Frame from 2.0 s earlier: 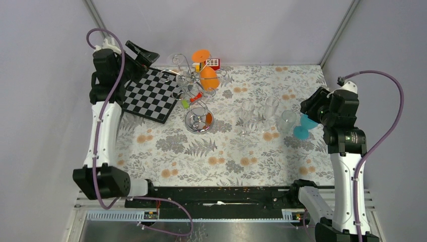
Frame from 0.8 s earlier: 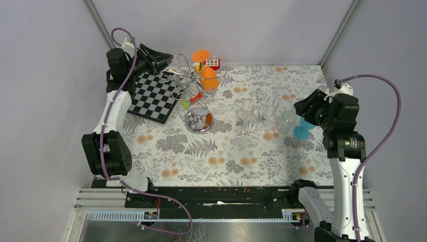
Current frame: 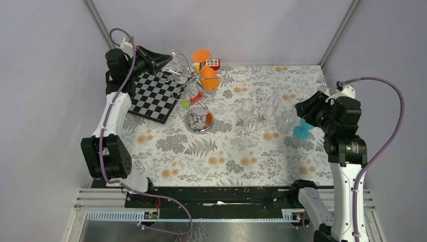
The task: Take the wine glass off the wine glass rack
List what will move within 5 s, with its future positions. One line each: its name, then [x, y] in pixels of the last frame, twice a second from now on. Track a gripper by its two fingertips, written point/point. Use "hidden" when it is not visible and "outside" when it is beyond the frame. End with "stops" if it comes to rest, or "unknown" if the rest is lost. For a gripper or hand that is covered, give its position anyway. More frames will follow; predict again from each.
clear wine glass: [178, 68] [180, 59] [183, 61] [183, 67] [174, 70] [159, 67] [153, 56] [180, 58] [226, 68] [245, 79] [255, 89]
robot's left gripper: [171, 56]/[171, 56] [172, 49]/[172, 49] [179, 51]/[179, 51] [180, 56]/[180, 56] [170, 57]/[170, 57] [157, 60]/[157, 60] [147, 49]/[147, 49] [152, 57]/[152, 57] [194, 69]/[194, 69] [207, 80]/[207, 80] [212, 84]/[212, 84]
robot's right gripper: [297, 104]/[306, 109] [298, 105]/[307, 109] [298, 105]/[307, 109] [297, 104]/[306, 109] [297, 104]/[306, 109] [291, 105]/[304, 110] [288, 105]/[302, 110] [278, 101]/[292, 106] [279, 88]/[282, 90] [290, 92]/[284, 81] [294, 99]/[287, 87]

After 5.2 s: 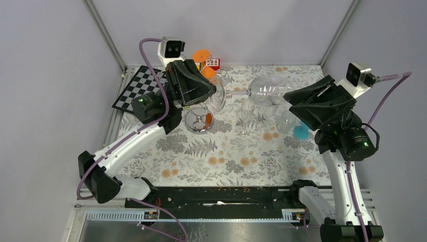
clear wine glass: [257, 92] [259, 93] [261, 99] [265, 96] [293, 79] [319, 88] [335, 105] [334, 126] [330, 125] stops
robot's left gripper: [214, 86]/[214, 86] [214, 87]/[214, 87] [218, 87]/[212, 88] [231, 78]/[199, 85] [225, 73]/[212, 71] [198, 84]/[206, 87] [174, 95]/[190, 98] [168, 96]/[185, 99] [173, 100]/[192, 102] [172, 100]/[190, 103] [170, 95]/[188, 98]
robot's right gripper: [291, 104]/[283, 92] [283, 101]/[280, 97] [287, 111]/[287, 111] [285, 106]/[285, 106] [300, 91]/[300, 91] [321, 96]/[321, 96] [334, 90]/[334, 90] [337, 115]/[337, 115] [329, 120]/[329, 120] [328, 117]/[331, 121] [332, 109]/[338, 117]

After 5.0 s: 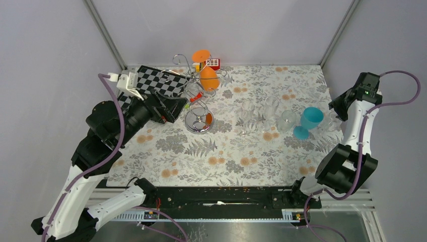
orange wine glass: [207, 72] [207, 72] [207, 72] [207, 72] [207, 72] [207, 72] [207, 72] [204, 68] [204, 66] [206, 64] [210, 65]
robot's left gripper: [170, 95]/[188, 98] [178, 81]/[198, 82] [174, 58]/[185, 53] [189, 60]/[196, 53] [190, 63]/[197, 55] [191, 62]/[198, 53] [195, 60]/[199, 53] [197, 56]/[197, 56] [198, 53]/[198, 53] [200, 51]/[200, 51] [206, 52]/[206, 52]
robot's right gripper: [332, 109]/[338, 116] [327, 89]/[334, 98] [297, 83]/[300, 89] [297, 93]/[301, 98] [295, 100]/[298, 105] [294, 102]/[297, 107] [294, 102]/[297, 107] [297, 101]/[301, 106] stops

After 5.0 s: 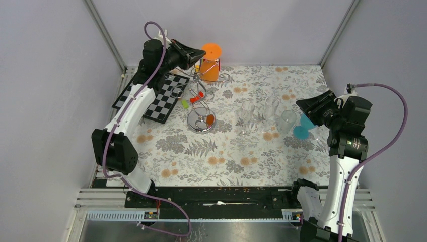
orange wine glass: [209, 65] [216, 68] [212, 70] [205, 62] [208, 53] [226, 45] [247, 56] [261, 65] [259, 64] [260, 62] [262, 65]
robot's left gripper: [205, 52]/[205, 52] [210, 54]/[210, 54] [207, 56]/[207, 56] [196, 52]/[196, 52] [193, 41]/[193, 41] [204, 38]/[204, 38] [229, 50]/[229, 50] [233, 53]/[233, 53] stops
robot's right gripper: [298, 101]/[301, 106] [297, 102]/[301, 107] [297, 102]/[301, 107] [297, 102]/[301, 107] [297, 102]/[302, 107] [293, 98]/[302, 107] [293, 82]/[292, 89] [292, 77]/[284, 79] [284, 77]/[277, 78] [283, 79]/[283, 80] [283, 78]/[278, 73]

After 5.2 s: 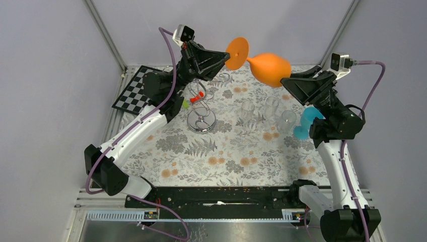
orange wine glass: [263, 66] [266, 71] [270, 74] [284, 105] [283, 130] [261, 132] [241, 125] [231, 120] [231, 122] [231, 125] [231, 126]
robot's left gripper: [229, 53]/[229, 53] [229, 56]/[226, 54] [231, 67]/[220, 57] [204, 78]/[207, 75] [175, 91]/[190, 91] [153, 95]/[172, 94] [126, 102]/[146, 101] [115, 110]/[137, 108] [113, 113]/[136, 110] stops
robot's right gripper: [282, 78]/[278, 74] [282, 82]/[282, 82] [283, 84]/[283, 84] [286, 110]/[286, 110] [284, 131]/[284, 131] [262, 133]/[262, 133] [233, 122]/[233, 122] [225, 121]/[225, 121] [224, 123]/[225, 123] [221, 122]/[224, 122] [226, 113]/[233, 113]

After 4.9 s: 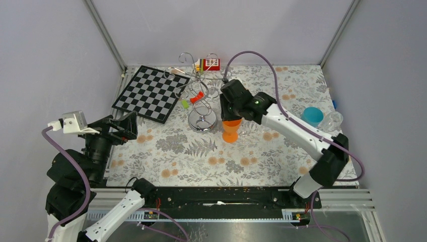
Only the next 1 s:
robot's left gripper: [113, 114]/[136, 110] [110, 120]/[131, 115] [109, 133]/[129, 127]
robot's right gripper: [222, 116]/[228, 116] [245, 115]/[255, 114] [324, 130]/[337, 128]

